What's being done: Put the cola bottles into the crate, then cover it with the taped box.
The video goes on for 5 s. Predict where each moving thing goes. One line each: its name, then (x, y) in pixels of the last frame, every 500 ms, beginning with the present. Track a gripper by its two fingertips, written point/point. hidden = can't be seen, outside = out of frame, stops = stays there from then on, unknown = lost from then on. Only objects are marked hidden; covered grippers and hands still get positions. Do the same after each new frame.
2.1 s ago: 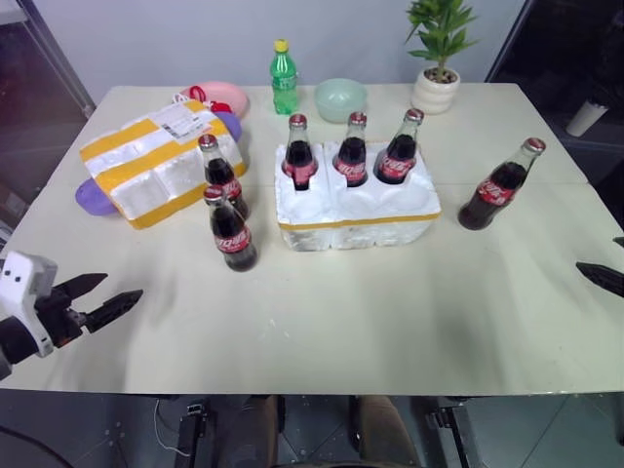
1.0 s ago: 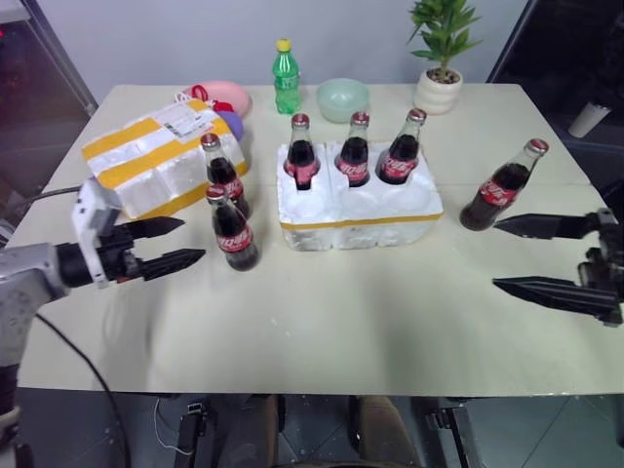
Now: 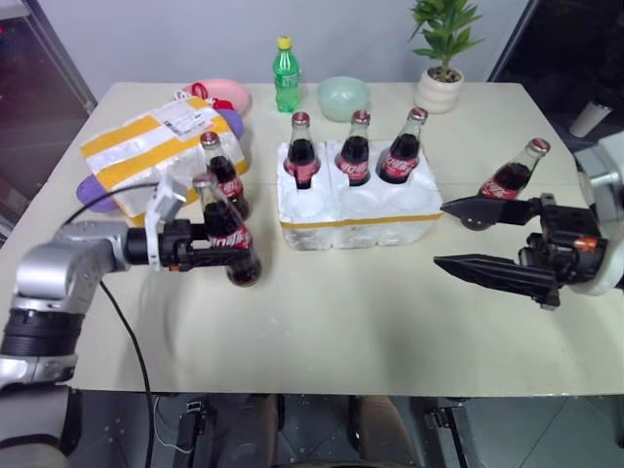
glass cola bottle: (228, 232) (336, 135) (367, 173) (367, 182) (364, 181) stops
glass cola bottle: (223, 179) (223, 179) (223, 179) (223, 179) (223, 179) (223, 179) (223, 179) (209, 166) (293, 135) (305, 171) (304, 184)
left gripper: (237, 227)/(253, 254) (346, 141)/(366, 165) (369, 177)/(383, 203) (321, 174)/(345, 207) (260, 174)/(288, 198) (198, 174)/(230, 188) (216, 170)/(249, 178) (208, 160)/(238, 170) (304, 125)/(325, 146) (313, 161)/(331, 191) (305, 180)/(317, 223)
right gripper: (440, 207)/(433, 259) (445, 209)/(432, 255) (468, 200)/(443, 240) (464, 193)/(436, 230) (457, 188)/(431, 224) (450, 182)/(425, 218) (449, 181)/(423, 215) (449, 185)/(423, 220) (462, 188)/(432, 220) (476, 194)/(442, 224) (511, 200)/(470, 220)

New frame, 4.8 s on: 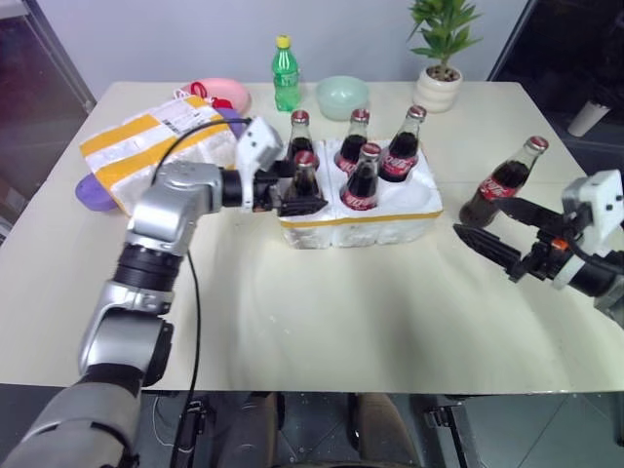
glass cola bottle: (500, 186) (500, 186) (500, 186) (506, 156) (521, 81) (447, 135) (418, 172) (415, 177) stops
yellow-taped foam box with purple handles: (162, 162) (162, 162) (162, 162) (162, 162) (162, 162) (162, 162) (162, 162) (162, 162) (162, 162) (162, 159) (168, 131)
left gripper: (311, 168)/(329, 203) (296, 199)/(299, 254) (304, 206)/(313, 260) (302, 203)/(315, 256) (292, 192)/(308, 239) (288, 185)/(304, 230) (266, 189)/(284, 229) (138, 189)/(166, 234) (71, 183)/(102, 221) (96, 183)/(108, 204) (98, 162)/(108, 176)
right gripper: (490, 200)/(452, 226) (541, 200)/(497, 210) (522, 188)/(480, 195) (511, 149)/(476, 155) (518, 75)/(486, 83) (447, 131)/(417, 148) (430, 155)/(393, 176) (462, 163)/(438, 197) (476, 175)/(465, 224) (487, 174)/(472, 220) (506, 176)/(485, 216)

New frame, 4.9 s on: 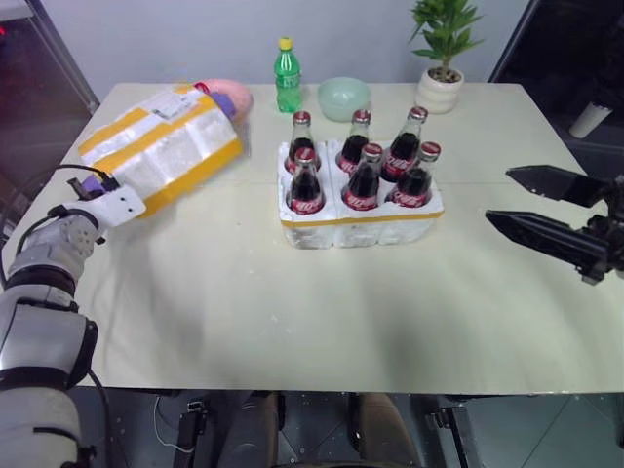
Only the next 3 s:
yellow-taped foam box with purple handles: (161, 149) (195, 59) (263, 57) (340, 76) (373, 102) (370, 137) (366, 152)
left gripper: (96, 179)/(105, 192) (107, 95)/(117, 112) (162, 84)/(169, 102) (227, 92)/(231, 109) (257, 107)/(258, 124) (255, 121)/(256, 159) (234, 138)/(248, 201)
right gripper: (505, 173)/(485, 213) (509, 190)/(488, 228) (507, 190)/(484, 224) (504, 184)/(477, 214) (499, 178)/(472, 207) (495, 178)/(468, 206) (492, 186)/(466, 215)

